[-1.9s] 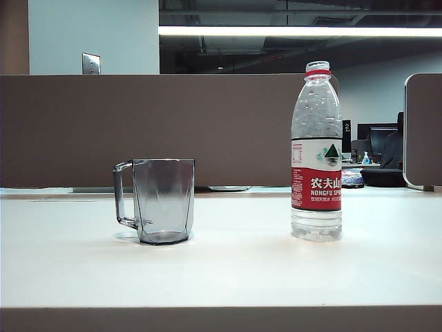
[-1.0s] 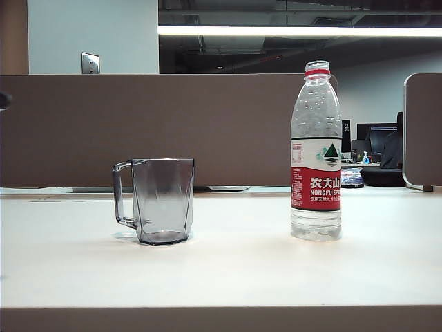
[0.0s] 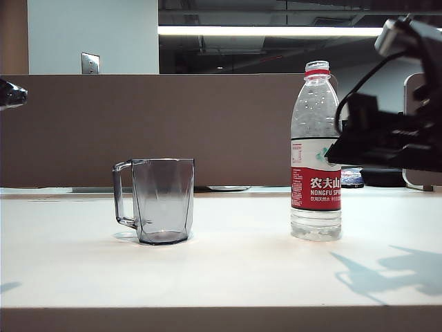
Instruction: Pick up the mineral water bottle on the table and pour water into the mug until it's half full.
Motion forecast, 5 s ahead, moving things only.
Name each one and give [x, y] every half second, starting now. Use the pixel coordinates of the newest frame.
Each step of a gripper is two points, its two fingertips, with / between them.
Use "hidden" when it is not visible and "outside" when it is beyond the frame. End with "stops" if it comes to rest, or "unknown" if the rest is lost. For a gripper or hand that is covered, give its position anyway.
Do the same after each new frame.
clear water bottle with red label: [316, 153] [316, 153] [311, 153] [308, 153] [309, 153] [309, 153] [305, 148] [291, 128] [251, 133] [242, 140] [237, 142]
robot's left gripper: [10, 87]/[10, 87] [10, 87]/[10, 87] [10, 87]/[10, 87] [10, 87]/[10, 87] [10, 87]/[10, 87] [10, 87]/[10, 87] [10, 87]/[10, 87] [10, 87]/[10, 87] [10, 87]/[10, 87] outside outside
robot's right gripper: [342, 162]/[405, 165] [313, 190]/[371, 192] [292, 191]/[346, 193] [286, 185]/[338, 188] [288, 184]/[338, 186] [302, 184]/[328, 185] [302, 179]/[328, 174] [287, 164]/[310, 155] [255, 174]/[274, 159] [259, 180]/[272, 160] [258, 179]/[268, 156]

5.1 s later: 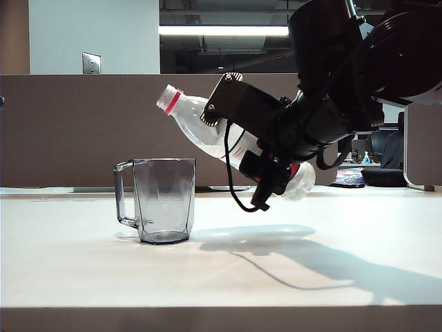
clear water bottle with red label: [236, 142] [239, 142] [245, 136] [252, 136] [257, 138] [259, 140] [250, 140] [253, 141] stops
robot's right gripper: [259, 178]/[268, 156] [265, 177]/[272, 154] [275, 164]/[281, 140] [280, 163]/[283, 139] [285, 163]/[287, 139] [289, 162]/[290, 138] [281, 162]/[280, 138] [283, 161]/[282, 137] stops

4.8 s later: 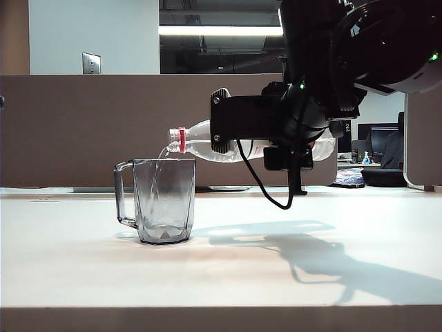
clear water bottle with red label: [254, 140] [255, 140] [255, 139] [255, 139] [256, 139] [256, 135] [256, 135] [256, 135] [256, 135] [259, 138] [260, 130]
robot's right gripper: [284, 161]/[282, 137] [285, 161]/[283, 136] [285, 160]/[283, 135] [285, 159]/[283, 135] [287, 158]/[284, 134] [287, 154]/[285, 130] [287, 154]/[284, 130] [287, 154]/[284, 130] [287, 154]/[284, 130] [292, 157]/[290, 134] [292, 152]/[296, 129]

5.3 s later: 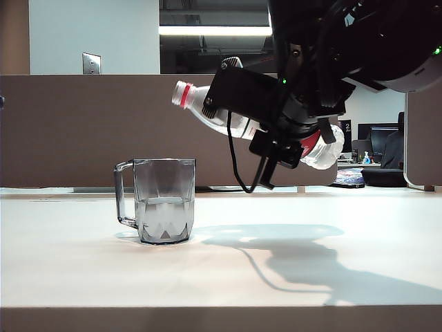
clear water bottle with red label: [259, 124] [269, 111] [281, 112] [289, 129] [295, 145] [296, 151] [299, 151] [303, 152] stops
robot's right gripper: [286, 149]/[294, 128] [290, 145]/[303, 130] [298, 154]/[318, 147] [305, 167]/[323, 168] [288, 184]/[303, 184] [278, 187]/[313, 186] [281, 188]/[328, 187] [283, 170]/[331, 170] [293, 152]/[343, 153] [312, 141]/[365, 144] [341, 102]/[398, 116]

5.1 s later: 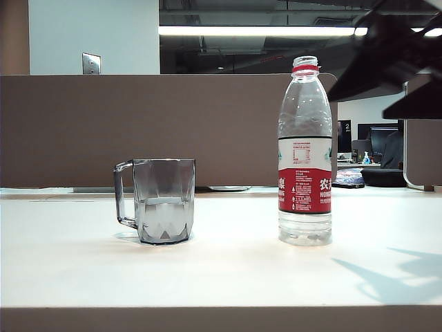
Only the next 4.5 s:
robot's right gripper: [346, 103]/[404, 117] outside outside outside outside outside outside outside outside outside

